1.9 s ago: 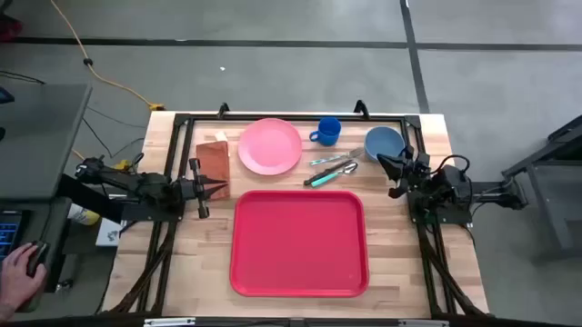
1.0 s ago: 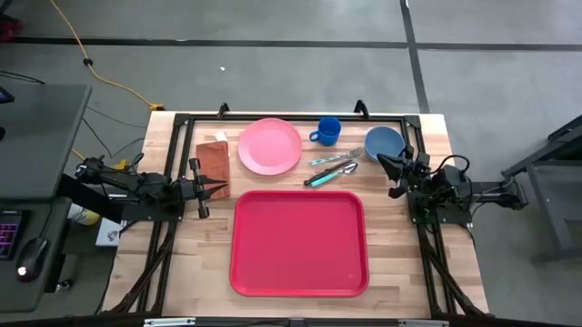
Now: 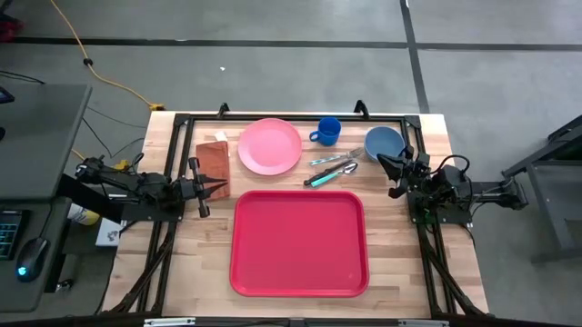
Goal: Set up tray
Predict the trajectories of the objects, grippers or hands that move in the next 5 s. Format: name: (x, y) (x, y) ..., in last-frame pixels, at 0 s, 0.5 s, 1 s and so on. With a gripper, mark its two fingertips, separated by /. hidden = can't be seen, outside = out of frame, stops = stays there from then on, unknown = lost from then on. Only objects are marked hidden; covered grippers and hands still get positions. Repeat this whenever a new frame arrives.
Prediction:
robot's left gripper: (227, 181)/(228, 184) (227, 180)/(228, 184) (225, 174)/(225, 178) (221, 168)/(222, 171) (220, 165)/(221, 169) (220, 165)/(221, 168) (220, 165)/(221, 169) stops
robot's right gripper: (377, 155)/(377, 155) (377, 155)/(377, 155) (377, 155)/(377, 155) (384, 151)/(384, 151) (412, 105)/(412, 105) (380, 95)/(387, 86) (340, 117)/(346, 102) (324, 131)/(328, 117) (320, 124)/(329, 115) (317, 132)/(326, 123) (321, 141)/(329, 130)

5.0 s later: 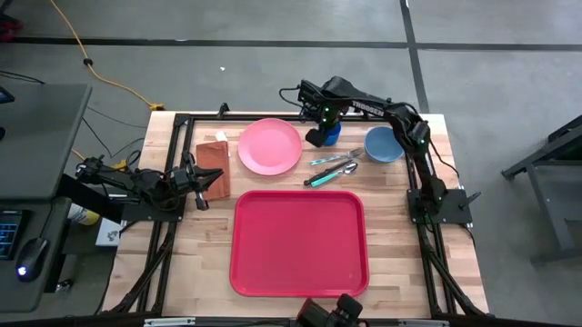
blue mug: (327, 131) (327, 131) (327, 131) (331, 132) (333, 132) (331, 138) (337, 170) (346, 204) (345, 207) (345, 202) (345, 202)
robot's right gripper: (321, 141)/(329, 130) (322, 142)/(331, 131) (324, 139)/(328, 135) (327, 138)/(327, 137) (332, 140)/(332, 140) (319, 139)/(319, 139) (332, 184)/(332, 184) (331, 215)/(331, 215) (337, 207)/(337, 207) stops

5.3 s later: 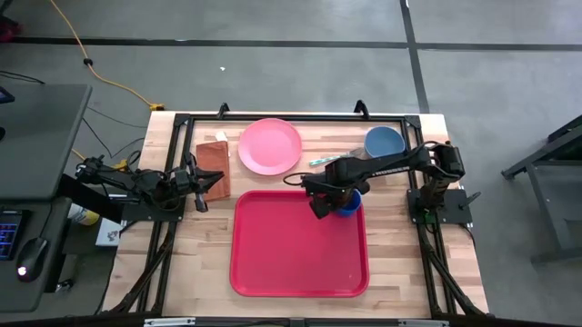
robot's right gripper: (335, 206)/(341, 202) (332, 208)/(344, 202) (330, 145)/(344, 141) (328, 101)/(338, 102) (304, 131)/(312, 132) (301, 133)/(310, 134) (293, 137)/(302, 137) (294, 143)/(304, 144) (292, 149)/(301, 151) (288, 149)/(297, 150) (290, 149)/(295, 150)

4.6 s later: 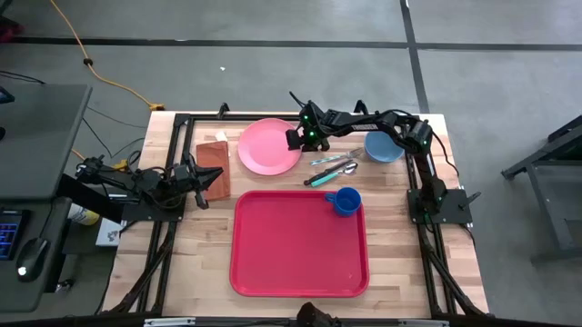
pink plate: (270, 146) (267, 148) (265, 150) (267, 146) (277, 138) (284, 161) (289, 211) (304, 236) (315, 254) (323, 264) (323, 253)
robot's right gripper: (288, 149)/(297, 150) (291, 149)/(295, 150) (294, 151)/(294, 151) (293, 138)/(293, 138) (302, 116)/(302, 116) (305, 134)/(305, 134) (306, 185)/(306, 185) (327, 208)/(327, 208) (341, 237)/(341, 237) (351, 245)/(351, 245) (351, 242)/(351, 242)

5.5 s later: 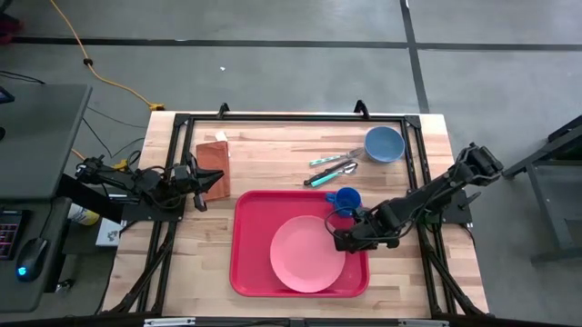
robot's right gripper: (356, 248)/(356, 248) (349, 241)/(350, 241) (321, 235)/(322, 235) (333, 173)/(333, 173) (381, 126)/(381, 126) (388, 127)/(388, 127) (374, 122)/(374, 122) (383, 129)/(384, 128) (369, 144)/(378, 143) (360, 146)/(370, 145) (360, 147)/(367, 146)

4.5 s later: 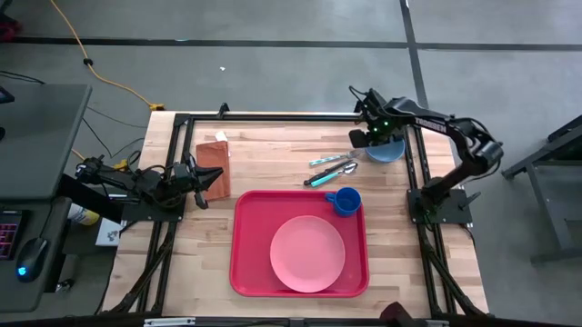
light blue bowl: (384, 144) (385, 144) (386, 143) (386, 142) (386, 127) (371, 140) (347, 179) (322, 218) (314, 227) (316, 239) (322, 257)
robot's right gripper: (360, 146)/(370, 145) (360, 147)/(367, 146) (365, 146)/(365, 146) (365, 148)/(365, 148) (370, 128)/(370, 128) (344, 128)/(344, 128) (316, 177)/(316, 177) (314, 238)/(314, 238) (307, 247)/(307, 247) (300, 254)/(300, 254) (308, 275)/(308, 275)

